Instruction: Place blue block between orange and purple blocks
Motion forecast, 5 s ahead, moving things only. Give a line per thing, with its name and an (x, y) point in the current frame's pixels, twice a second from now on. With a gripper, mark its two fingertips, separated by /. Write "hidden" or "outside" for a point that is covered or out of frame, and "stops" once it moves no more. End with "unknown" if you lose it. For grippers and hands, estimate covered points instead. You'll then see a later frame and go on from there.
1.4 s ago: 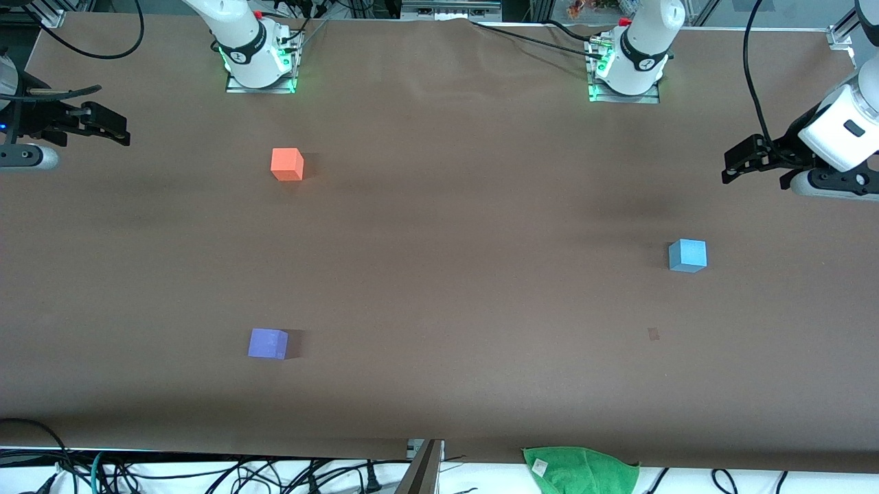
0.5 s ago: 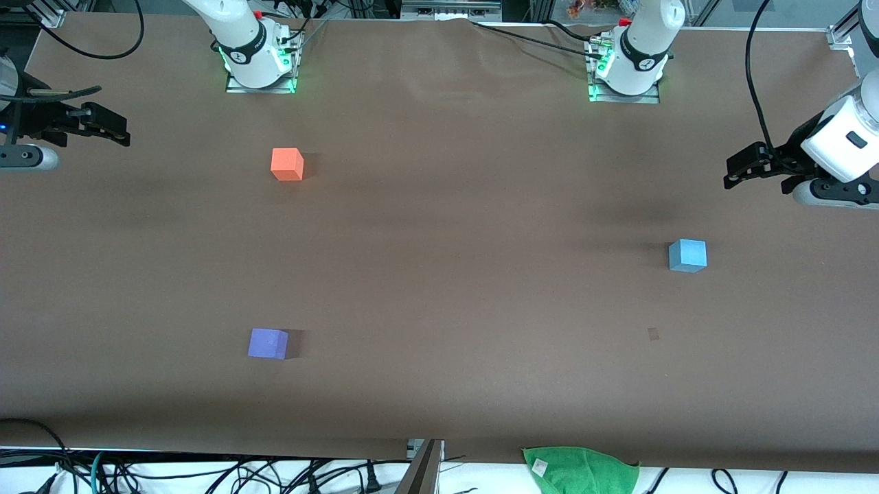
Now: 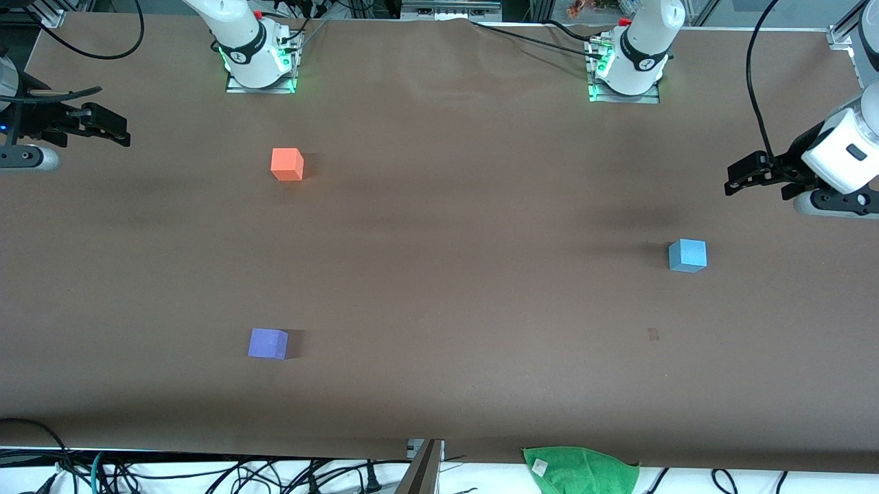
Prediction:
light blue block: (688, 255) (688, 255) (688, 255) (688, 255) (688, 255) (688, 255) (688, 255) (688, 256) (660, 249) (624, 239) hidden
robot's left gripper: (728, 190)/(780, 193) (727, 192)/(779, 196) (727, 192)/(779, 196) (720, 193)/(770, 197) (711, 221)/(758, 224) (689, 255)/(729, 260) (671, 255)/(707, 260) (674, 261)/(696, 264) (665, 248)/(690, 254) (558, 231)/(582, 237) (458, 231)/(480, 232)

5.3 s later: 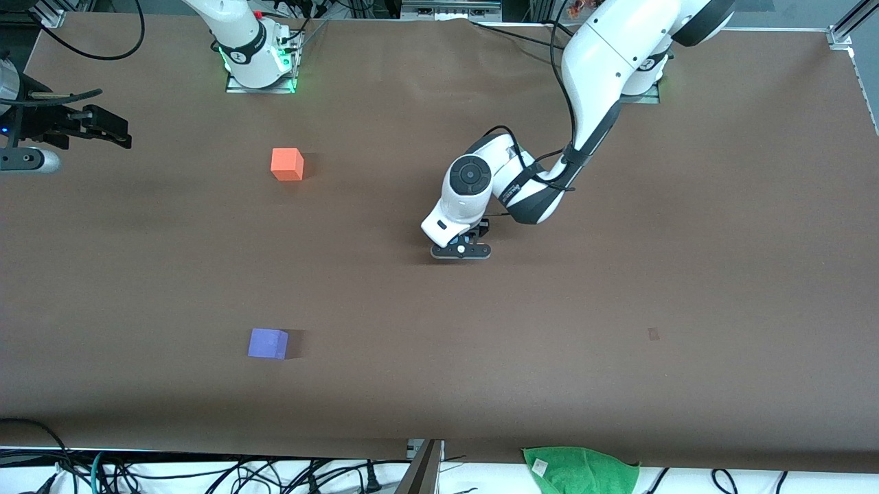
robot's left gripper: (443, 235)/(465, 235) (435, 238)/(472, 238) (501, 225)/(546, 219) (604, 213)/(656, 207) (710, 193)/(767, 196) (725, 171)/(782, 174) (717, 165)/(774, 170) stops
robot's right gripper: (70, 144)/(127, 143) (71, 146)/(128, 145) (88, 158)/(143, 157) (159, 173)/(211, 167) (284, 193)/(332, 193) (374, 205)/(416, 209) (409, 220)/(448, 223) (430, 228)/(467, 229) (433, 232)/(469, 231) stops

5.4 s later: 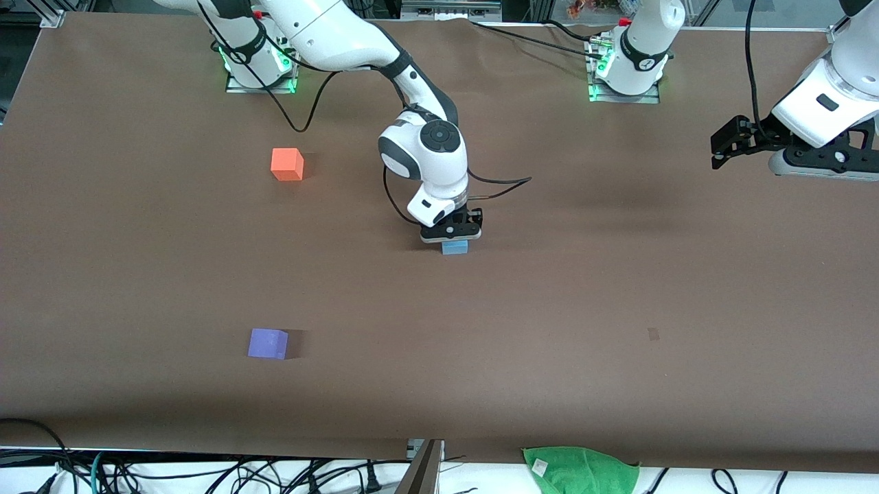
light blue block: (453, 237) (412, 238) (370, 239) (294, 243) (269, 242) (269, 243) (275, 244) stops
robot's right gripper: (438, 240)/(467, 238) (438, 247)/(461, 246) (362, 246)/(389, 245) (273, 245)/(301, 243) (248, 242)/(273, 242) (253, 245)/(276, 245) (265, 245)/(288, 244) (268, 247)/(291, 246) (263, 248)/(295, 247) (240, 244)/(280, 240) (159, 226)/(209, 217)

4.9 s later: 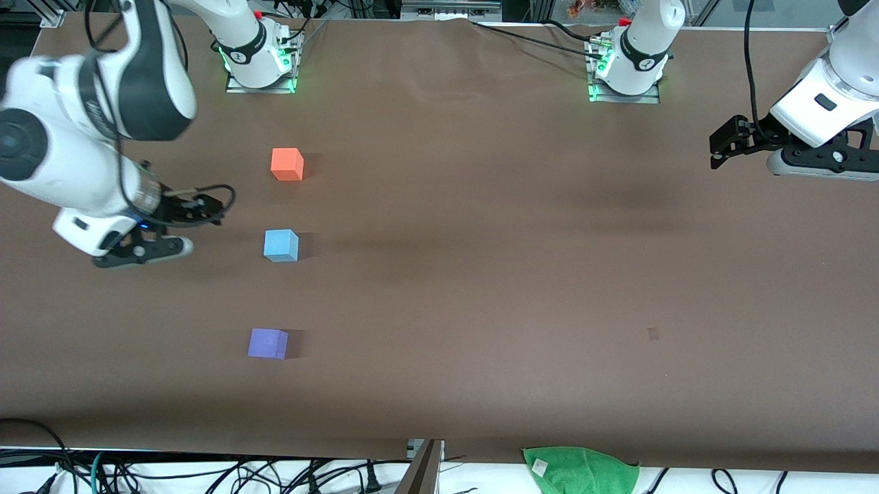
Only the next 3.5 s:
robot's right gripper: (168, 230)/(217, 221) (119, 196)/(172, 187) (105, 166)/(160, 155) (73, 151)/(133, 139) (62, 129)/(122, 120) (72, 126)/(132, 120) stops

